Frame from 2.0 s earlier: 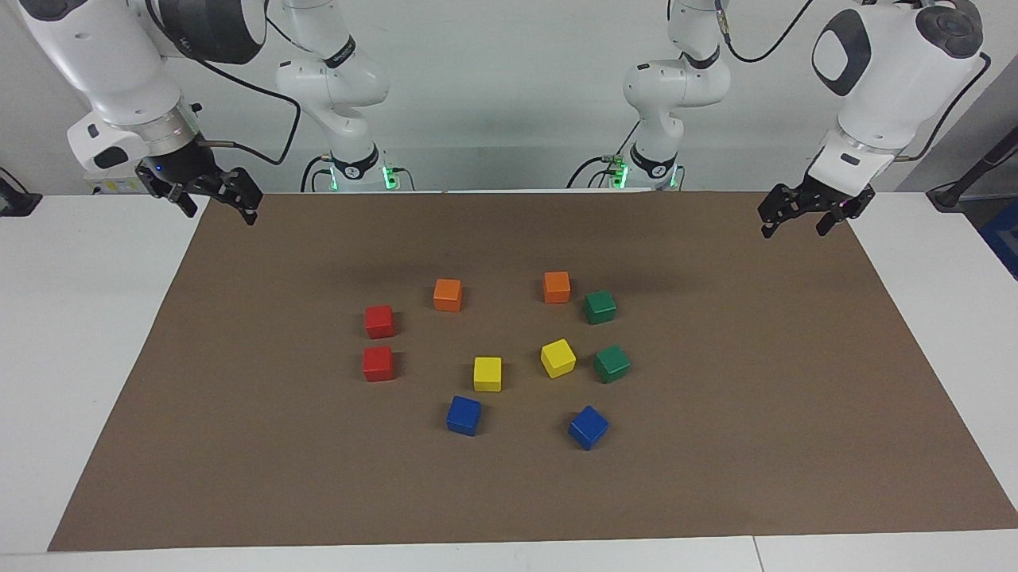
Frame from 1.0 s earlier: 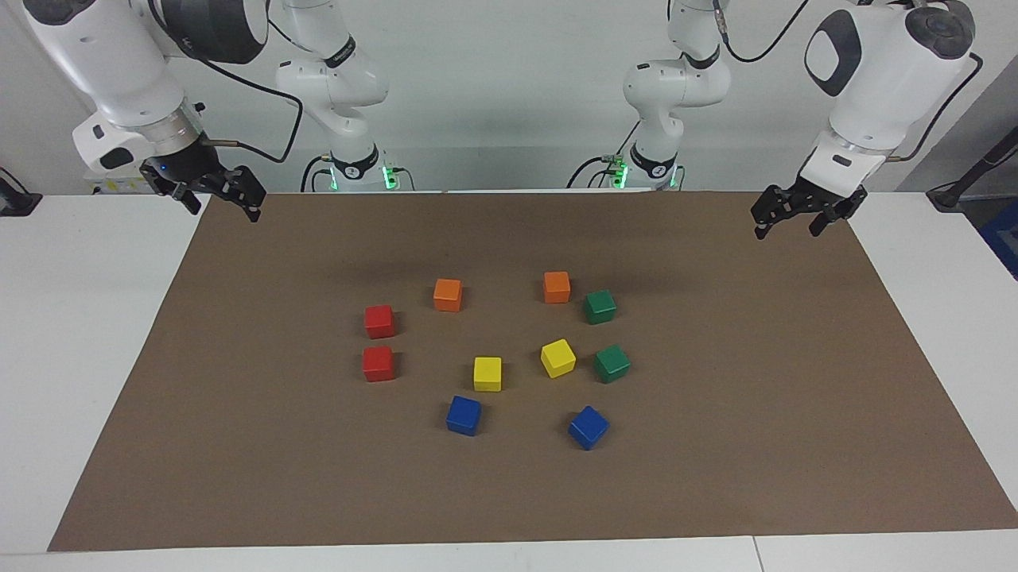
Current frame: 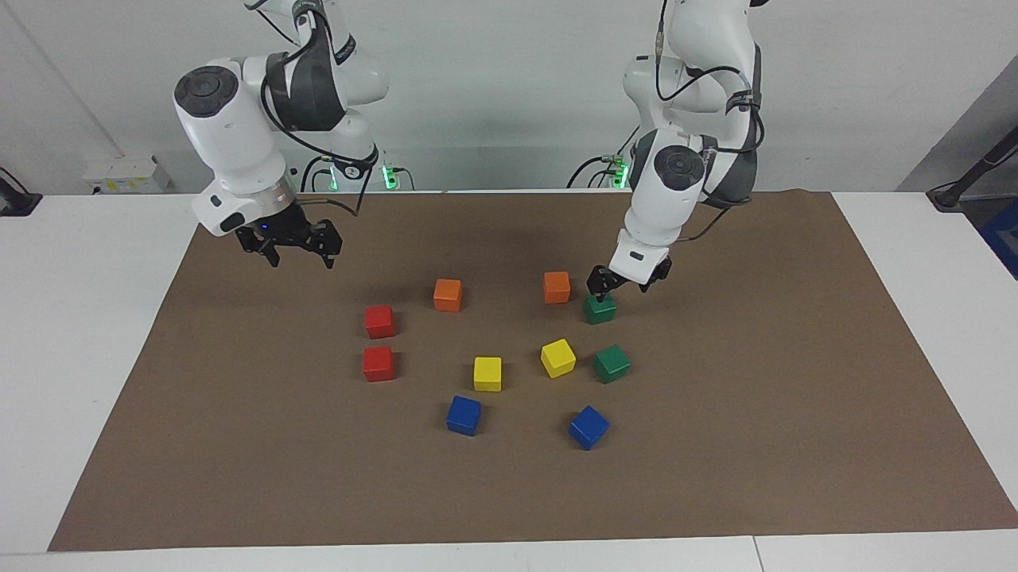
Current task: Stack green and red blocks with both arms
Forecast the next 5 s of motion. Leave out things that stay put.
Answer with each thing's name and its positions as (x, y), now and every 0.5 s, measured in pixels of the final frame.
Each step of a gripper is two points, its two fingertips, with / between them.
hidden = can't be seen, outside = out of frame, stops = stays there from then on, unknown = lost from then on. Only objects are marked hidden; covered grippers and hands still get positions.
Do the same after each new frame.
red block: (380, 321) (380, 321) (380, 321) (380, 321) (380, 321) (360, 321) (289, 322) (258, 335) (262, 348) stops
green block: (600, 307) (600, 307) (600, 307) (600, 307) (600, 307) (627, 309) (718, 316) (760, 325) (754, 332) (747, 332) (744, 331)
robot's left gripper: (601, 300)/(641, 290) (589, 305)/(626, 292) (579, 311)/(616, 299) (579, 313)/(615, 300) (579, 315)/(614, 303) (601, 309)/(622, 301) (719, 314)/(742, 311) (742, 324)/(765, 322) (738, 333)/(760, 330) stops
robot's right gripper: (277, 261)/(327, 263) (321, 284)/(367, 285) (346, 300)/(390, 300) (356, 316)/(399, 315) (359, 326)/(401, 325) (367, 319)/(392, 319) (281, 314)/(310, 312) (244, 340)/(272, 337) (252, 352)/(279, 350) (245, 352)/(281, 349) (262, 341)/(311, 337)

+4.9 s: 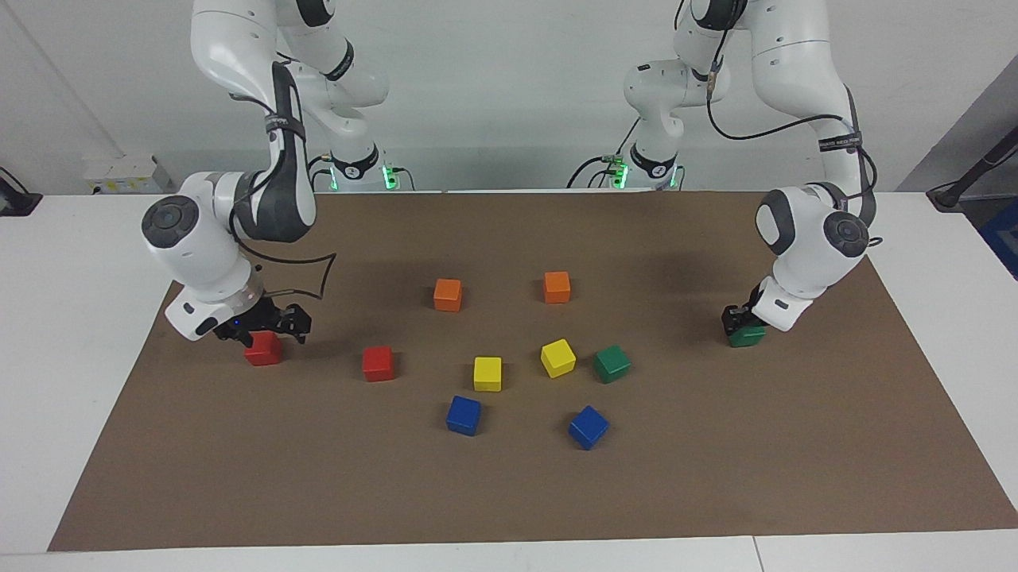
red block: (379, 364) (379, 364) (379, 364) (379, 364) (379, 364) (365, 359) (315, 341) (266, 323) (256, 325) (252, 331) (248, 336)
green block: (611, 364) (611, 364) (611, 364) (611, 364) (611, 364) (611, 364) (611, 364) (611, 364) (674, 336) (742, 311) (774, 312)
robot's left gripper: (730, 331)/(753, 329) (728, 333)/(767, 328) (704, 342)/(742, 330) (631, 361)/(669, 342) (605, 373)/(644, 355) (593, 369)/(630, 353) (590, 368)/(626, 351) (594, 369)/(625, 353) (629, 346)/(651, 335) (723, 302)/(749, 299) (758, 309)/(783, 308)
robot's right gripper: (251, 344)/(299, 341) (322, 342)/(373, 338) (349, 360)/(398, 353) (348, 365)/(395, 360) (355, 365)/(400, 361) (367, 364)/(394, 363) (329, 348)/(357, 347) (254, 323)/(283, 321) (243, 323)/(271, 321) (245, 331)/(272, 329) (239, 335)/(267, 333)

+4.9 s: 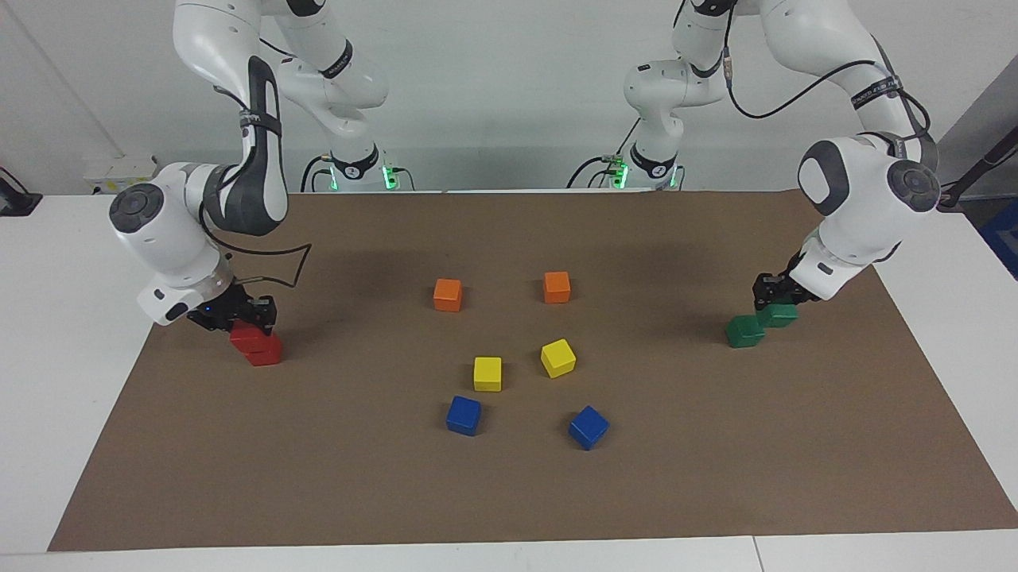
green block: (776, 311) (766, 316) (760, 318) stops
robot's left gripper: (761, 306)/(786, 305) (751, 312)/(775, 311) (745, 313)/(769, 311) (740, 314)/(764, 311) (743, 312)/(767, 310) (742, 314)/(765, 311) (735, 312)/(776, 308) (751, 294)/(794, 290) (774, 247)/(821, 244) (770, 234)/(818, 231) (763, 232)/(812, 231)

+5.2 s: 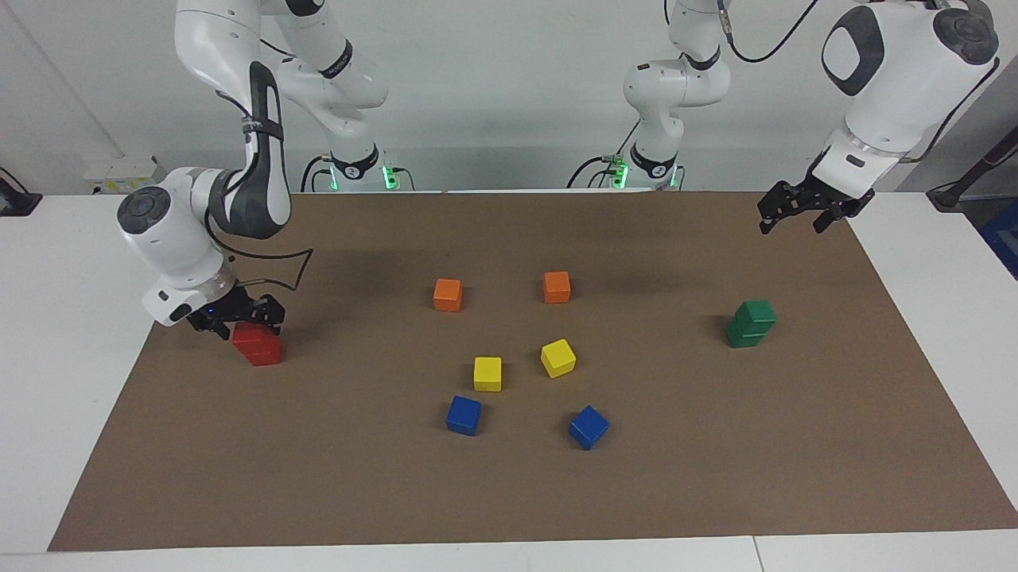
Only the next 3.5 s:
robot's right gripper: (228, 336)/(275, 332) (219, 322)/(271, 316) (209, 208)/(272, 200) (217, 207)/(277, 200) (218, 214)/(277, 208) (222, 207)/(280, 203) (210, 208)/(269, 207) (209, 208)/(267, 207)

